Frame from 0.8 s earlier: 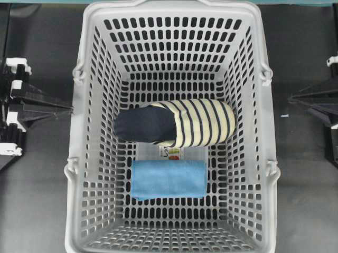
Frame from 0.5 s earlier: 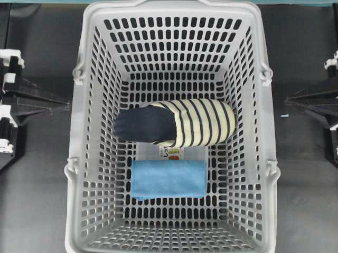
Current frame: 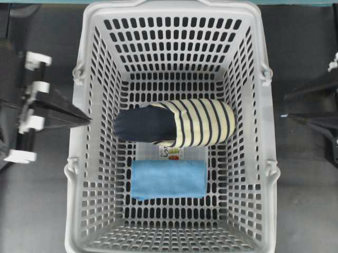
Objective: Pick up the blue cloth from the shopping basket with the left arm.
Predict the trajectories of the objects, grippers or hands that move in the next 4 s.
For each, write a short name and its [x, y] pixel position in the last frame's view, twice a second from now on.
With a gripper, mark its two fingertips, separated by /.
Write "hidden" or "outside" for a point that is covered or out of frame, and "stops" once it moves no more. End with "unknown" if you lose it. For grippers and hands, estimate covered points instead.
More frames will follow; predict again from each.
blue cloth: [168, 180] [168, 180] [168, 180] [168, 180] [168, 179] [168, 178] [168, 175] [165, 168] [162, 154]
robot's left gripper: [103, 118]/[103, 122] [149, 119]/[145, 158] [190, 157]/[186, 200] [191, 166]/[188, 204] [186, 167]/[183, 197] [190, 176]/[189, 186] [197, 165]/[196, 179] [197, 157]/[196, 171] [174, 144]/[173, 158]
robot's right gripper: [302, 117]/[299, 86] [303, 125]/[298, 79] [303, 125]/[298, 79] [303, 125]/[298, 79] [302, 126]/[298, 80] [310, 120]/[306, 75] stops

